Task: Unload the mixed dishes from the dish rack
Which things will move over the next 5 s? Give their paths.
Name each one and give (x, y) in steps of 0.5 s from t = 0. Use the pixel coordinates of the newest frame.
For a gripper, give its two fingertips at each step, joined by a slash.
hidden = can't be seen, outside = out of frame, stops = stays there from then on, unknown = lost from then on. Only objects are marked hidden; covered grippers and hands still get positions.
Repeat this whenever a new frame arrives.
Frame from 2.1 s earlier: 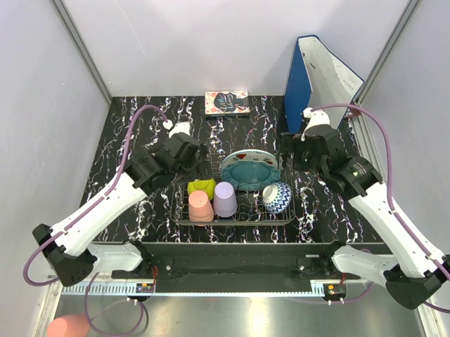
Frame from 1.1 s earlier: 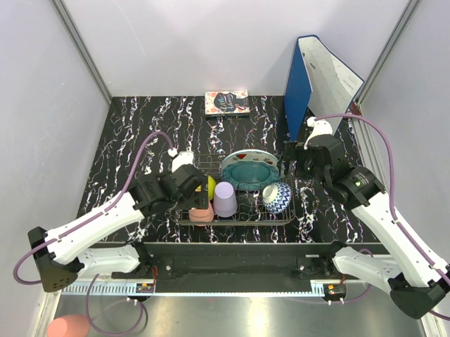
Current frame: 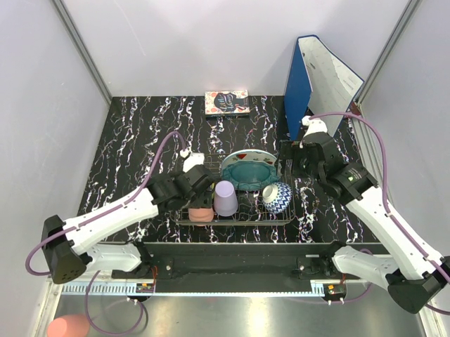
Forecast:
salmon pink cup: (201, 206) (209, 146) (242, 128) (253, 122) (261, 123) (288, 121) (342, 142) (351, 153) (348, 156) (347, 153) (348, 150)
robot's left gripper: (190, 199)/(208, 200) (176, 141)/(195, 140) (220, 124)/(227, 121) (230, 117)/(232, 115) (232, 124)/(234, 123) (223, 129)/(233, 124) (180, 152)/(201, 146) (162, 163)/(187, 159) (163, 170)/(188, 166) stops
robot's right gripper: (276, 164)/(302, 163) (271, 145)/(297, 146) (272, 132)/(281, 130) (271, 138)/(282, 136) (264, 134)/(272, 132) (289, 108)/(289, 108) (343, 132)/(343, 132) (347, 148)/(347, 148) (339, 147)/(345, 151) (335, 139)/(349, 150) (341, 120)/(354, 133)

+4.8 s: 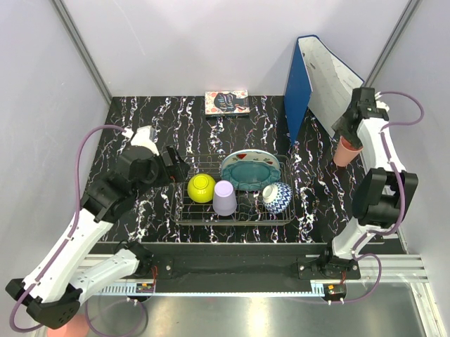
lavender cup: (225, 199) (225, 199) (225, 199) (225, 199) (225, 199) (225, 199) (222, 172) (225, 145) (234, 136) (240, 137) (289, 138)
robot's left gripper: (164, 171)/(189, 167) (175, 174)/(200, 173) (200, 181)/(224, 185) (213, 178)/(237, 182) (216, 182)/(240, 187) (216, 187)/(232, 190) (207, 171)/(225, 174) (201, 136)/(212, 135) (214, 127)/(219, 126) (218, 132)/(222, 131) (197, 141)/(213, 135)
robot's right gripper: (339, 133)/(352, 145) (290, 88)/(310, 98) (283, 135)/(304, 141) (283, 144)/(304, 149) (283, 148)/(304, 153) (282, 152)/(303, 157) (284, 147)/(305, 152) (266, 132)/(278, 133) (258, 139)/(267, 139) (249, 136)/(251, 136) (295, 104)/(295, 104)

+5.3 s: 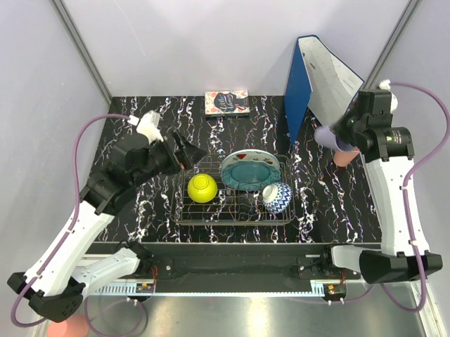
lavender cup: (335, 138) (352, 184) (354, 179) (353, 175) stops
yellow-green bowl: (202, 188) (202, 188) (202, 188) (202, 188) (202, 188) (202, 188) (202, 188) (202, 188) (207, 189) (202, 199) (202, 199)
robot's left gripper: (186, 158)/(206, 152) (179, 175)/(201, 171) (179, 181)/(201, 178) (180, 182)/(202, 178) (179, 182)/(202, 179) (182, 182)/(206, 179) (184, 177)/(209, 178) (193, 179)/(217, 181) (197, 179)/(216, 179) (197, 182)/(205, 182) (185, 182)/(208, 183)
robot's right gripper: (334, 128)/(334, 128) (351, 178)/(351, 178) (351, 170)/(351, 170) (346, 164)/(352, 170) (347, 145)/(357, 158) (302, 114)/(318, 126) (264, 167)/(285, 169) (263, 165)/(285, 165) (261, 165)/(283, 165) stops

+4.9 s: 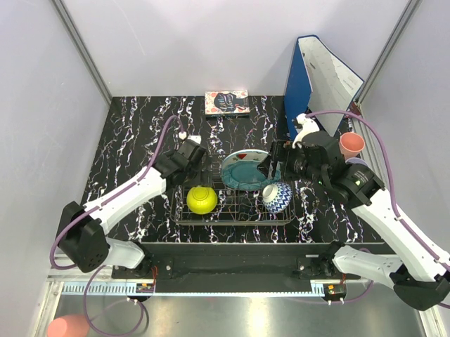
yellow-green bowl: (202, 199) (202, 199) (202, 199) (203, 199) (205, 196) (205, 196) (206, 183) (212, 152) (220, 135) (229, 129) (236, 129)
robot's left gripper: (185, 181)/(208, 182) (190, 188)/(212, 190) (190, 193)/(210, 195) (190, 193)/(211, 195) (196, 189)/(210, 191) (197, 188)/(210, 189) (194, 182)/(207, 184) (189, 145)/(202, 143) (207, 136)/(211, 133) (216, 128)/(216, 126) (217, 129)/(217, 127)
robot's right gripper: (259, 167)/(280, 166) (257, 167)/(279, 166) (256, 167)/(278, 167) (256, 167)/(277, 167) (256, 168)/(277, 167) (255, 167)/(276, 166) (254, 165)/(275, 164) (252, 143)/(269, 142) (244, 142)/(255, 139) (231, 140)/(241, 137) (233, 137)/(233, 137)

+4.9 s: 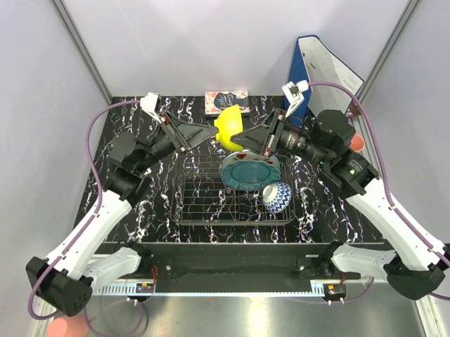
yellow-green bowl: (230, 128) (266, 131) (324, 161) (327, 170) (318, 159) (316, 164) (316, 163) (316, 163) (316, 163) hidden (316, 163)
robot's left gripper: (216, 129)/(217, 127) (214, 133)/(218, 128) (198, 149)/(212, 143) (195, 161)/(213, 158) (191, 166)/(210, 163) (189, 172)/(208, 169) (190, 173)/(210, 169) (191, 173)/(211, 170) (196, 177)/(217, 175) stops
robot's right gripper: (232, 137)/(234, 136) (247, 137)/(247, 137) (308, 156)/(308, 156) (316, 161)/(316, 161) (306, 153)/(306, 153) (304, 160)/(304, 160) (297, 146)/(312, 152) (280, 127)/(297, 133) (285, 179)/(294, 186) (287, 182)/(300, 191) (261, 145)/(284, 152)

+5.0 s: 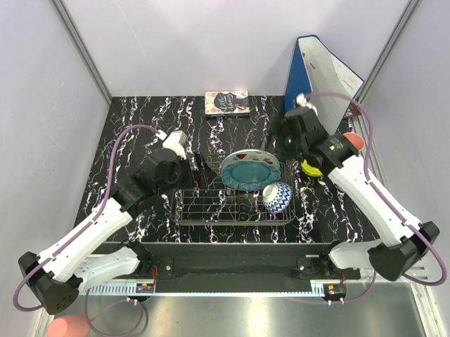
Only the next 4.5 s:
wire dish rack: (233, 190) (233, 190) (233, 190) (233, 190) (230, 183) (220, 165) (210, 146) (205, 137) stops
teal plate: (251, 176) (251, 176) (251, 176) (251, 176) (247, 168) (234, 148) (222, 129) (217, 119) stops
white plate with watermelon pattern: (250, 166) (250, 166) (250, 166) (250, 166) (246, 159) (233, 140) (221, 121) (215, 112) stops
blue and white patterned bowl: (277, 197) (277, 197) (277, 197) (277, 197) (273, 189) (261, 167) (249, 144) (243, 134) stops
robot's left gripper: (193, 175)/(216, 174) (184, 173)/(208, 173) (159, 178)/(184, 173) (175, 181)/(178, 181) (173, 175)/(173, 175) (155, 153)/(155, 153) (150, 139)/(150, 139) (128, 132)/(151, 124) (150, 160)/(174, 151) (156, 171)/(179, 161)
robot's right gripper: (261, 145)/(284, 152) (257, 110)/(285, 111) (261, 114)/(289, 113) (259, 121)/(286, 119) (259, 126)/(286, 124) (257, 134)/(282, 133) (256, 142)/(282, 141) (256, 140)/(281, 141) (246, 131)/(266, 140) (245, 127)/(265, 136)

